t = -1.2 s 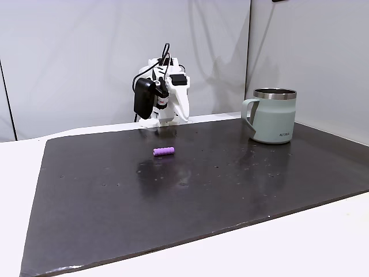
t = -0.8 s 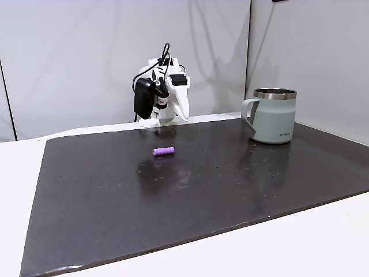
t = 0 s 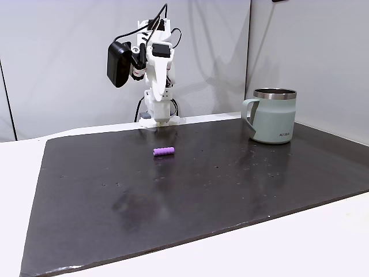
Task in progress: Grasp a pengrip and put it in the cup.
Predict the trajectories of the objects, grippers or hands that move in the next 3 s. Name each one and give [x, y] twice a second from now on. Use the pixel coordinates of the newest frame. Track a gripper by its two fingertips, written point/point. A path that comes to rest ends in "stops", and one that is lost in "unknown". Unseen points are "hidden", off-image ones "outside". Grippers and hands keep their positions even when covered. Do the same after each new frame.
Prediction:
purple pen grip: [164, 151] [164, 151] [164, 151] [164, 150] [190, 120] [222, 82] [258, 72]
white robot gripper: [160, 100]/[158, 100] [163, 132]/[157, 133] [163, 154]/[157, 149] [161, 153]/[157, 150] [188, 121]/[183, 120] [221, 83]/[215, 82] [259, 73]/[253, 74]

